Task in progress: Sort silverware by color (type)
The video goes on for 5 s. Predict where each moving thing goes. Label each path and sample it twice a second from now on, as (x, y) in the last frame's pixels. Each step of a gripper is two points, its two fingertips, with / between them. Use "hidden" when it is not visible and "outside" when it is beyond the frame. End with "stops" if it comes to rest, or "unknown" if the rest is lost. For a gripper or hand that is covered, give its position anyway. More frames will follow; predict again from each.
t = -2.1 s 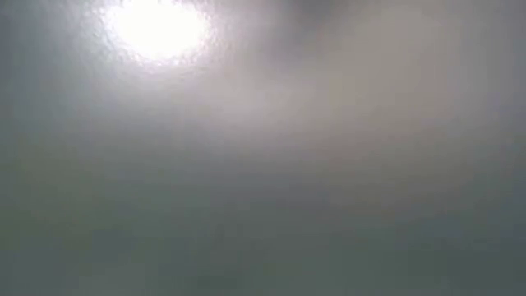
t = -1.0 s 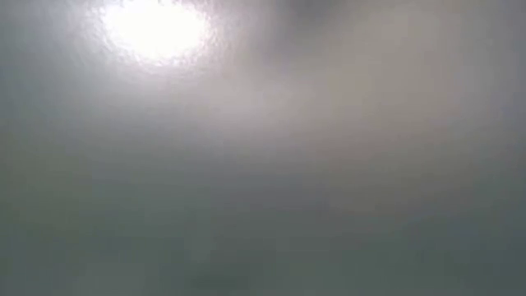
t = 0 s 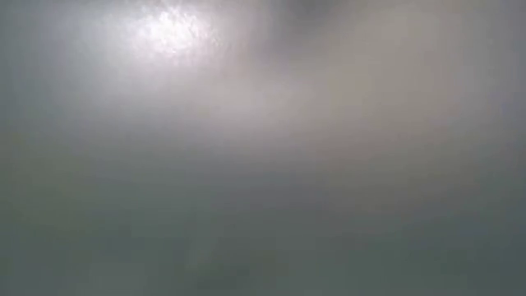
robot's left gripper: outside (149, 125)/(149, 124) (83, 172)/(78, 172) (87, 180)/(83, 182) (75, 194)/(72, 197) (78, 194)/(78, 194) (153, 124)/(153, 124) (183, 65)/(183, 65) (191, 70)/(191, 70) (200, 67)/(200, 67) (203, 65)/(203, 65)
robot's right gripper: (251, 59)/(252, 66) (250, 58)/(251, 66) (250, 58)/(251, 66) (251, 58)/(251, 66) (250, 58)/(251, 66) (250, 58)/(251, 66) (243, 50)/(246, 60) (228, 66)/(234, 71) (203, 73)/(211, 82) (207, 73)/(216, 80) (203, 71)/(217, 83)

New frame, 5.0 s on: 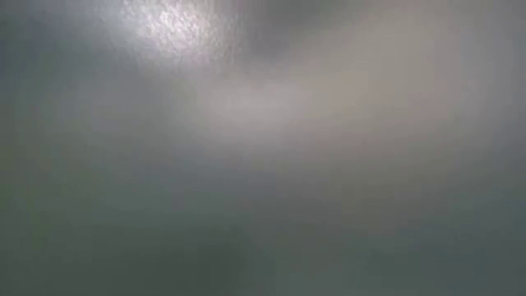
robot's left gripper: (203, 65)/(203, 65) (216, 58)/(216, 58) (218, 53)/(218, 51) (219, 51)/(220, 42) (219, 50)/(220, 42) (219, 52)/(220, 43) (211, 114)/(215, 110) (144, 142)/(148, 144) (122, 163)/(124, 164) (117, 176)/(119, 178) (118, 185)/(119, 186)
robot's right gripper: (203, 71)/(217, 83) (203, 72)/(216, 83) (211, 79)/(211, 79) (300, 114)/(300, 114) (362, 135)/(362, 135) (386, 149)/(386, 148) (386, 151)/(390, 147) (372, 150)/(376, 146) (360, 150)/(365, 146) (356, 150)/(361, 146) (354, 149)/(359, 146)

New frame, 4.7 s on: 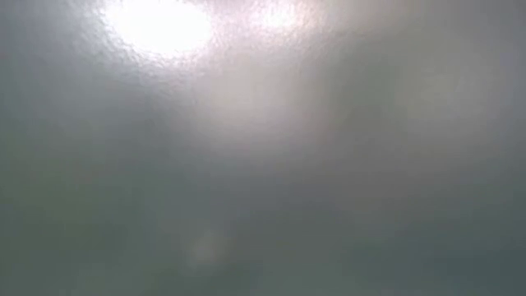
robot's left gripper: (119, 182)/(121, 184) (122, 179)/(122, 179) (159, 135)/(159, 135) (202, 84)/(203, 84) (227, 82)/(227, 82) (242, 78)/(242, 78) (241, 77)/(242, 75) (237, 79)/(239, 73) (227, 90)/(230, 84) (179, 138)/(182, 137) (136, 158)/(141, 158)
robot's right gripper: (354, 149)/(359, 146) (353, 149)/(358, 146) (281, 124)/(286, 127) (224, 90)/(230, 98) (221, 89)/(230, 102) (224, 94)/(229, 101) (234, 106)/(234, 106) (310, 131)/(310, 131) (375, 153)/(376, 153) (384, 160)/(386, 158) (357, 152)/(361, 150)

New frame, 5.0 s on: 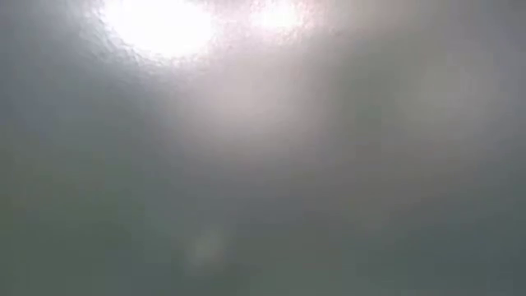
robot's left gripper: (136, 158)/(141, 158) (125, 182)/(131, 184) (126, 190)/(127, 191) (156, 157)/(156, 157) (209, 100)/(209, 100) (235, 99)/(235, 99) (251, 95)/(251, 95) (252, 95)/(252, 94) (248, 105)/(250, 101) (245, 111)/(247, 107) (214, 145)/(216, 143)
robot's right gripper: (357, 152)/(361, 150) (323, 143)/(328, 143) (315, 142)/(318, 143) (274, 118)/(276, 121) (243, 84)/(247, 94) (241, 80)/(248, 94) (244, 86)/(251, 99) (250, 95)/(250, 95) (292, 106)/(293, 106) (356, 124)/(356, 124) (365, 134)/(369, 130)

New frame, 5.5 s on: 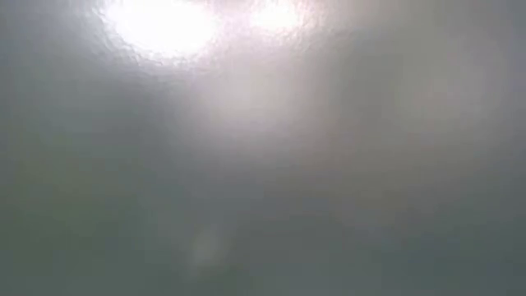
robot's left gripper: (127, 163)/(130, 166) (110, 175)/(114, 177) (101, 189)/(103, 189) (123, 177)/(123, 177) (188, 128)/(188, 128) (217, 124)/(217, 124) (232, 121)/(232, 121) (234, 120)/(234, 120) (237, 117)/(239, 114) (236, 119)/(238, 116) (231, 128)/(233, 126)
robot's right gripper: (353, 132)/(360, 128) (350, 132)/(356, 128) (348, 134)/(354, 130) (319, 133)/(325, 133) (260, 132)/(266, 138) (235, 99)/(243, 113) (235, 101)/(244, 114) (239, 106)/(240, 107) (260, 116)/(260, 116) (334, 96)/(334, 96) (378, 131)/(378, 131)

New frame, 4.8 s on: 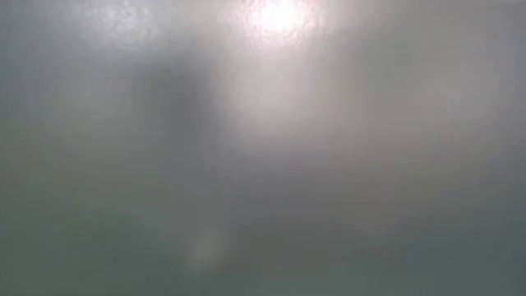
robot's left gripper: (236, 119)/(238, 116) (217, 148)/(219, 146) (239, 147)/(241, 146) (234, 168)/(238, 169) (231, 182)/(235, 183) (228, 191)/(229, 192) (242, 170)/(243, 170) (257, 144)/(258, 143) (267, 127)/(269, 126) (273, 122)/(275, 121) (276, 120)/(281, 116)
robot's right gripper: (374, 117)/(374, 117) (379, 144)/(379, 143) (375, 141)/(381, 137) (375, 142)/(382, 137) (375, 142)/(381, 137) (375, 142)/(380, 138) (367, 144)/(372, 142) (303, 138)/(309, 143) (286, 114)/(290, 121) (287, 110)/(290, 115) (289, 113)/(289, 113)

